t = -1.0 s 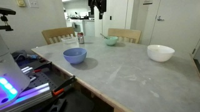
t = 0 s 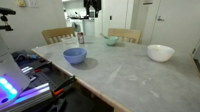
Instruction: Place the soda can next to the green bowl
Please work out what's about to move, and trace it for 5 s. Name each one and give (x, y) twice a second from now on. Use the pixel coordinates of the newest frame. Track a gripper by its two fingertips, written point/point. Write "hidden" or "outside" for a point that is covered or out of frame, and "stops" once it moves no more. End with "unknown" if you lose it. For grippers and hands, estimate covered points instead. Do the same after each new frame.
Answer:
silver and red soda can: (81, 38) (81, 38) (81, 38) (81, 38) (81, 38) (81, 38) (83, 38) (91, 38) (99, 38) (107, 38) (110, 42)
gripper: (97, 17)/(89, 15) (92, 20)/(84, 19) (87, 22)/(79, 22) (82, 26)/(75, 26) (82, 32)/(75, 32) (83, 34)/(76, 33) (83, 34)/(78, 33) (86, 31)/(81, 31) (99, 32)/(94, 32) (110, 32)/(104, 32) (114, 35)/(108, 35)

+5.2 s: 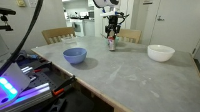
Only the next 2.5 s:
gripper: (114, 38)/(108, 38) (118, 39)/(112, 38) (118, 40)/(113, 38) (116, 40)/(111, 38) (113, 39)/(108, 37) (113, 39)/(107, 36)

